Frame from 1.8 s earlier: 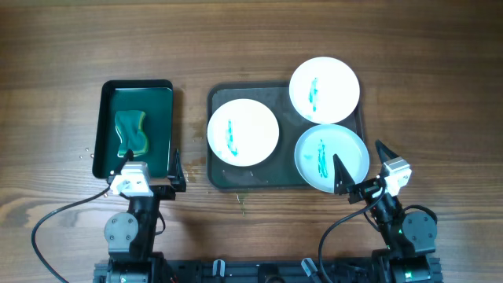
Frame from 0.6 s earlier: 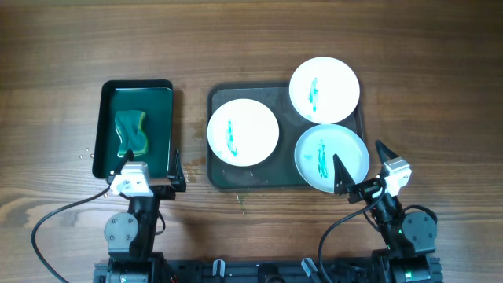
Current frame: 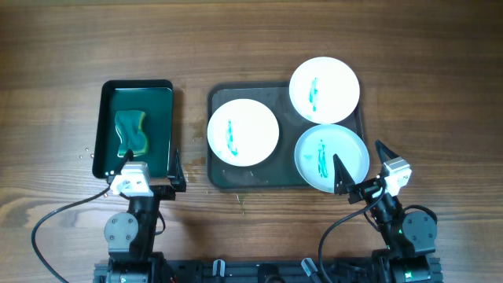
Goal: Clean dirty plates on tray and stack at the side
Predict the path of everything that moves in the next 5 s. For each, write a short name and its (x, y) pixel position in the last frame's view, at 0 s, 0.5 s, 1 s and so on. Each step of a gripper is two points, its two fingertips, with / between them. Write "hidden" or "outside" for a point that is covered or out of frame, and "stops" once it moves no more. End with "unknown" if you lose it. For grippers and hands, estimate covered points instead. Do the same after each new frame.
robot's left gripper: (132, 150)/(174, 151) (132, 150)/(173, 151) (132, 150)/(174, 151) (132, 150)/(174, 151) (132, 150)/(173, 151) (133, 148)/(175, 150) (130, 144)/(174, 146) (121, 122)/(167, 121) (150, 127)/(189, 124) (134, 123)/(174, 110) (132, 133)/(170, 119)
robot's right gripper: (337, 155)/(376, 142) (337, 155)/(376, 142) (337, 155)/(376, 142) (337, 155)/(376, 142) (337, 155)/(376, 142) (338, 153)/(374, 144) (332, 154)/(365, 143) (331, 128)/(367, 123) (318, 108)/(353, 104) (290, 120)/(303, 121) (272, 126)/(284, 126)

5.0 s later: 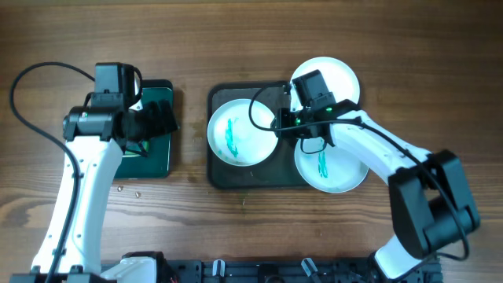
green and yellow sponge: (131, 133) (131, 133) (131, 133) (131, 133) (131, 133) (132, 133) (133, 134) (134, 134) (141, 134) (145, 133) (166, 118)
robot's left gripper: (132, 133)/(170, 119) (127, 131)/(165, 118) (136, 134)/(162, 129) (127, 126)/(152, 121) (122, 129)/(143, 126) (125, 129)/(140, 128) (131, 135)/(140, 134) (135, 135)/(135, 135) (143, 134)/(143, 134) (147, 133)/(147, 133) (142, 116)/(142, 116)

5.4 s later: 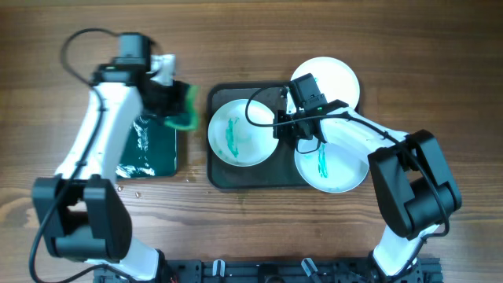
green and yellow sponge: (182, 107) (203, 117) (223, 128) (243, 138) (238, 125) (243, 125) (243, 129) (241, 128) (246, 126) (253, 129) (244, 134)
robot's left gripper: (187, 106)/(187, 106) (235, 125)/(235, 125) (253, 134)/(253, 134) (237, 137)/(237, 137) (230, 121)/(231, 121) (237, 122)/(237, 122) (251, 131)/(251, 131) (235, 121)/(235, 121) (254, 132)/(254, 132) (230, 123)/(230, 123) (259, 128)/(259, 128)

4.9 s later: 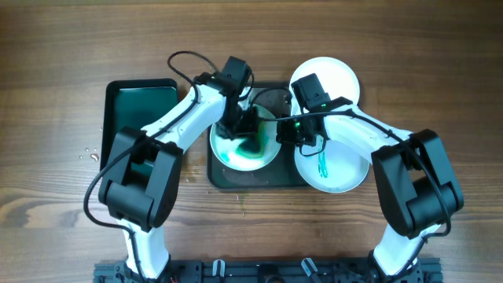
green and yellow sponge: (251, 138) (218, 118) (177, 104) (169, 101) (169, 101) (171, 101) (177, 101) stops
white plate: (245, 138) (245, 137) (254, 124) (260, 102) (262, 81) (262, 108) (315, 99) (403, 114) (407, 132) stops
pale blue plate: (332, 158) (332, 158) (332, 158) (332, 158) (332, 158) (332, 158) (332, 158) (332, 158) (332, 158) (332, 158) (305, 154)
robot's left gripper: (254, 135)/(254, 135) (216, 113)/(216, 113) (165, 91)/(165, 91) (165, 91)/(165, 91) (165, 91)/(165, 91) (165, 91)/(165, 91) (174, 90)/(174, 90) stops
robot's right gripper: (278, 139)/(278, 139) (278, 139)/(278, 139) (291, 122)/(291, 122) (286, 89)/(286, 89) (290, 82)/(291, 82) (285, 106)/(286, 106) (356, 102)/(356, 102) (434, 149)/(434, 149) (426, 147)/(433, 158) (372, 159)/(382, 166) (363, 165)/(365, 166)

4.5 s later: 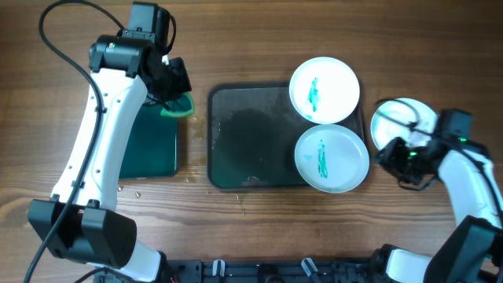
green and yellow sponge: (178, 101) (178, 101) (178, 101) (178, 101) (183, 102) (204, 112) (243, 139) (262, 150) (253, 145) (245, 136) (248, 136)
pale blue plate: (332, 158) (305, 154) (278, 150) (258, 147) (257, 145) stops
robot's left gripper: (174, 90)/(174, 90) (174, 90)/(174, 90) (174, 90)/(174, 90) (174, 90)/(174, 90) (177, 91)/(177, 91) (207, 101)/(207, 101) (243, 136)/(243, 136) (273, 158)/(273, 158) (232, 138)/(232, 138) (257, 136)/(257, 136) (234, 129)/(234, 129)
robot's right gripper: (372, 159)/(382, 166) (363, 165)/(365, 166) (320, 155)/(320, 155) (290, 153)/(291, 153) (289, 137)/(295, 139) (287, 144)/(287, 144) stops

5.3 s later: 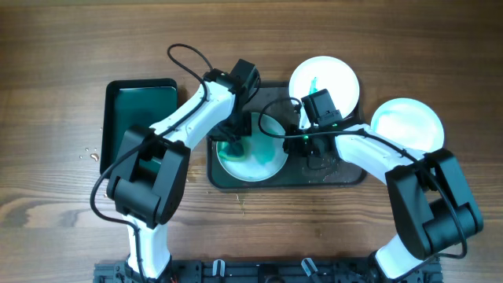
green and yellow sponge: (232, 143) (266, 135) (233, 146) (219, 132) (180, 101) stops
pale blue plate: (252, 147) (252, 144) (252, 147) (252, 146) (264, 138) (271, 130) (278, 109) (281, 117) (302, 115) (356, 120) (413, 133)
robot's left gripper: (233, 141)/(233, 141) (264, 132)/(264, 132) (236, 145)/(236, 145) (234, 131)/(234, 131) (178, 91)/(178, 91) stops
robot's right gripper: (285, 146)/(285, 146) (285, 146)/(285, 146) (285, 146)/(285, 146) (285, 146)/(285, 146) (300, 138)/(300, 138) (309, 130)/(310, 130) (309, 107)/(310, 107) (314, 119)/(314, 118) (315, 125)/(315, 125) (401, 136)/(401, 136) (443, 149)/(450, 160)

